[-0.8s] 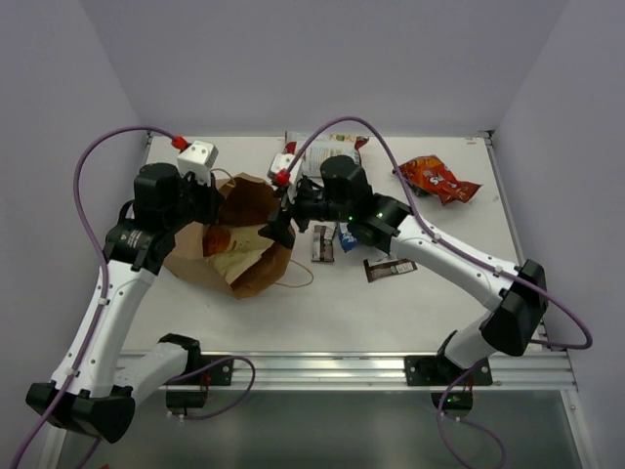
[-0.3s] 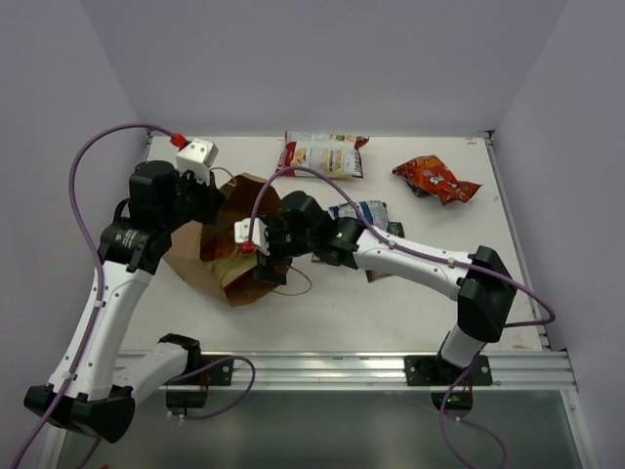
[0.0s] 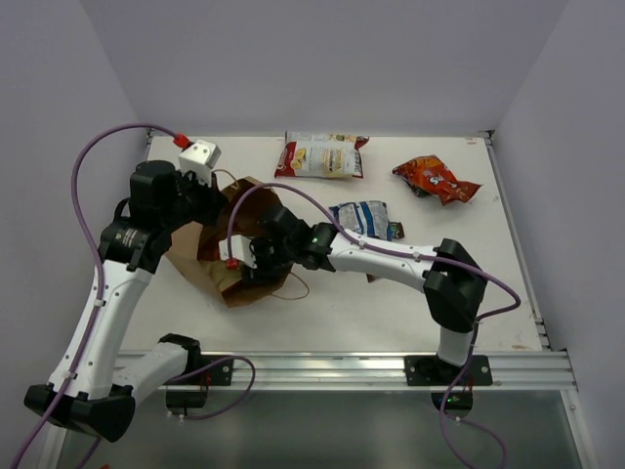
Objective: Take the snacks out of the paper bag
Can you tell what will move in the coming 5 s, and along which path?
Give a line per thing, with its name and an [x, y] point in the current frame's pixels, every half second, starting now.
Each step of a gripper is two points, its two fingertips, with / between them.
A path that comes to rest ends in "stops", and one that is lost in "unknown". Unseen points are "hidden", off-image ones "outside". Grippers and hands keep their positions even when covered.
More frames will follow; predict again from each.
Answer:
brown paper bag: [223, 242] [218, 236] [197, 233] [192, 227] [198, 210] [217, 173] [206, 160] [196, 149] [207, 146] [220, 145] [219, 151]
cream and red cassava chips bag: [227, 262] [239, 249] [283, 217] [309, 180] [302, 203] [298, 221] stops
robot's left gripper: [227, 199]/[227, 199] [222, 196]/[222, 196] [211, 206]/[211, 206] [197, 194]/[197, 194] [165, 175]/[165, 175] [182, 141]/[182, 141] [189, 115]/[189, 115] [174, 118]/[174, 118] [183, 111]/[183, 111] [191, 111]/[191, 111] [179, 131]/[188, 124]
robot's right gripper: [250, 279]/[248, 263] [253, 244]/[253, 244] [314, 186]/[314, 186] [321, 138]/[321, 138] [281, 238]/[292, 214] [300, 236]/[321, 201] [342, 248]/[369, 217] [342, 251]/[369, 221] stops

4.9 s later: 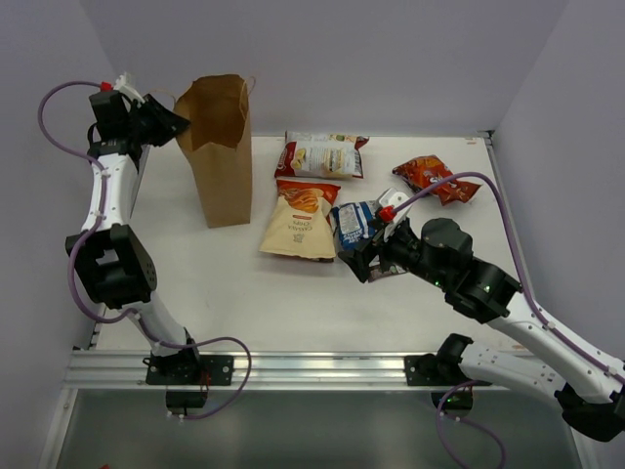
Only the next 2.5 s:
robot's left gripper: [185, 126]/[189, 123] [161, 135]/[184, 120] [141, 130]/[173, 117] [123, 156]/[168, 152] [116, 178]/[165, 175] [120, 181]/[168, 180]
robot's right gripper: [339, 252]/[366, 223] [339, 253]/[366, 224] [361, 220]/[398, 200] [478, 169]/[531, 172] [515, 198]/[569, 203] [509, 198]/[562, 201]

